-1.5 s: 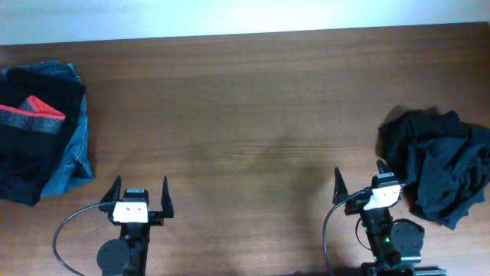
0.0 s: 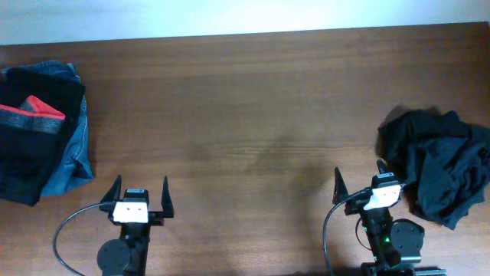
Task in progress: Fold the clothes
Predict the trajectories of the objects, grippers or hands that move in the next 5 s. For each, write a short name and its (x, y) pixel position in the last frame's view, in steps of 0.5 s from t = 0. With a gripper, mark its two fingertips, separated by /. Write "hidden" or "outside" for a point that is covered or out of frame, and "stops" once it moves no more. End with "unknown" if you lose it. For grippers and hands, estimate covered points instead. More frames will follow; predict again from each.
black T-shirt with white logo: (430, 147) (430, 147) (430, 147) (430, 147) (430, 147) (430, 147) (430, 147) (430, 147) (430, 147) (430, 147) (422, 139)
crumpled dark garment: (449, 176) (449, 176) (449, 176) (449, 176) (449, 176) (449, 176) (449, 176) (449, 176) (449, 176) (449, 176) (442, 168)
robot's left gripper: (119, 178)/(162, 178) (119, 178)/(162, 178) (119, 178)/(162, 178) (120, 177)/(163, 178) (124, 168)/(169, 175) (141, 122)/(180, 133) (161, 96)/(193, 106) (200, 95)/(235, 110) (214, 104)/(247, 120) stops
robot's right gripper: (338, 169)/(377, 162) (338, 169)/(377, 162) (338, 169)/(377, 162) (336, 169)/(375, 161) (339, 167)/(377, 161) (347, 149)/(386, 148) (338, 122)/(375, 127) (403, 110)/(437, 133) (392, 103)/(419, 120) (398, 116)/(422, 131) (407, 127)/(407, 127)

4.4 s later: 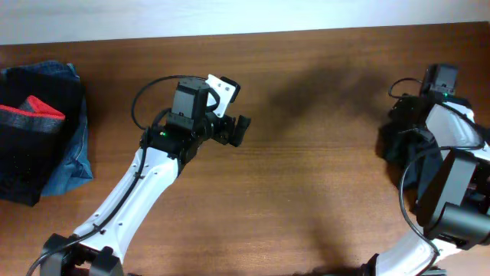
black T-shirt with white logo: (430, 147) (430, 147) (390, 106) (381, 86) (334, 80) (289, 77) (256, 106) (243, 143) stops
crumpled dark garment: (449, 176) (449, 176) (413, 133) (387, 124) stops
robot's left gripper: (214, 104)/(247, 120) (214, 104)/(247, 120) (214, 104)/(247, 120) (214, 101)/(247, 116) (161, 88)/(200, 91) (168, 101)/(204, 102) (171, 103)/(204, 103) (163, 101)/(196, 100) (178, 105)/(211, 108) (172, 102)/(206, 105) (172, 102)/(206, 105)
robot's right gripper: (398, 114)/(422, 129) (408, 128)/(408, 128) (419, 77)/(419, 77) (413, 45)/(413, 45) (310, 52)/(311, 52) (292, 39)/(292, 39) (263, 53)/(275, 50) (297, 76)/(325, 73) (288, 97)/(310, 98) (285, 118)/(302, 120) (283, 127)/(297, 129)

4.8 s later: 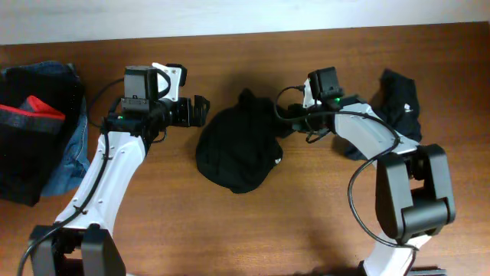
black T-shirt with white logo: (243, 143) (243, 143) (241, 143) (239, 143) (242, 138) (258, 118) (283, 86) (283, 77) (302, 83) (337, 75) (304, 90)
robot's left gripper: (172, 102)/(206, 105) (172, 102)/(206, 105) (172, 103)/(206, 105) (172, 103)/(206, 105) (172, 103)/(206, 105) (172, 93)/(206, 96) (191, 77)/(221, 85) (187, 43)/(220, 59) (157, 42)/(191, 53) (103, 39)/(143, 46) (105, 42)/(144, 49)
robot's right gripper: (284, 123)/(301, 125) (288, 129)/(288, 129) (280, 127)/(294, 133) (275, 134)/(282, 136) (280, 118)/(280, 118) (296, 36)/(296, 36) (312, 6)/(312, 6) outside outside outside (205, 38)/(205, 38)

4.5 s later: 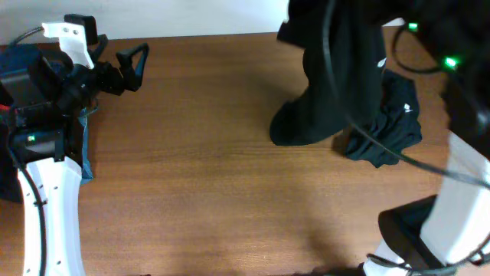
black T-shirt with white logo: (337, 75) (304, 90) (271, 105) (245, 117) (245, 117) (245, 117) (245, 117) (239, 112) (226, 107) (193, 94) (169, 82)
robot's left gripper: (103, 39)/(143, 46) (105, 42)/(144, 49) (105, 48)/(144, 52) (144, 79)/(174, 79) (167, 85)/(200, 90) (173, 89)/(203, 96) (185, 96)/(207, 107) (189, 86)/(189, 86) (172, 51)/(172, 51) (152, 10)/(152, 10) outside
robot's right gripper: outside (205, 38)/(205, 38) (176, 73)/(206, 53) (285, 59)/(318, 56) (281, 88)/(309, 84) (269, 87)/(294, 81) (264, 87)/(289, 80) (266, 87)/(291, 80) (261, 88)/(282, 82) (260, 81)/(282, 74) (250, 82)/(269, 70)

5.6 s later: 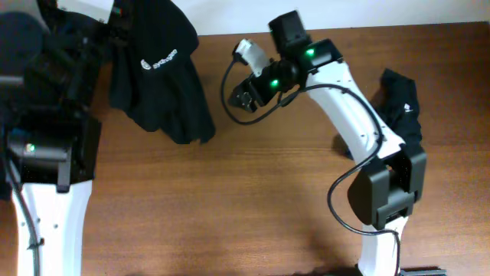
black T-shirt with white logo: (158, 75) (154, 75) (150, 75) (151, 77) (151, 79) (164, 85) (188, 94) (211, 104) (232, 123) (237, 144) (237, 146)
robot's left gripper: outside outside outside outside outside outside outside (85, 31)/(85, 31) (92, 80)/(92, 80) (97, 105)/(97, 105) (145, 93)/(145, 93)
robot's right gripper: (229, 103)/(245, 86) (210, 120)/(227, 105) (201, 120)/(224, 105) (193, 122)/(216, 106) (182, 121)/(202, 105) (199, 111)/(199, 111) (285, 58)/(285, 58) (326, 81)/(326, 81) (380, 96)/(380, 96) (377, 113)/(377, 113) (332, 94)/(332, 94)

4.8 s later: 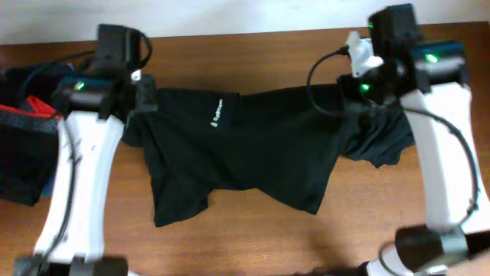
black T-shirt with white logo: (236, 147) (238, 145) (239, 143) (239, 143) (239, 143) (239, 143) (239, 143) (239, 143) (237, 134) stops
robot's left gripper: (127, 97)/(127, 97) (161, 93)/(161, 93) (149, 71)/(180, 68) (191, 64)/(220, 80) (223, 76)/(240, 93) (230, 95)/(234, 100) (223, 91)/(241, 110) (229, 97)/(230, 97) (177, 36)/(177, 36) (151, 31)/(182, 42) (141, 73)/(178, 80)
robot's right gripper: (346, 101)/(346, 101) (319, 85)/(319, 85) (301, 70)/(321, 66) (296, 78)/(329, 73) (297, 78)/(330, 73) (297, 77)/(330, 73) (297, 77)/(330, 73) (297, 77)/(330, 73) (297, 77)/(330, 73) (297, 77)/(330, 73) (298, 90)/(331, 87)

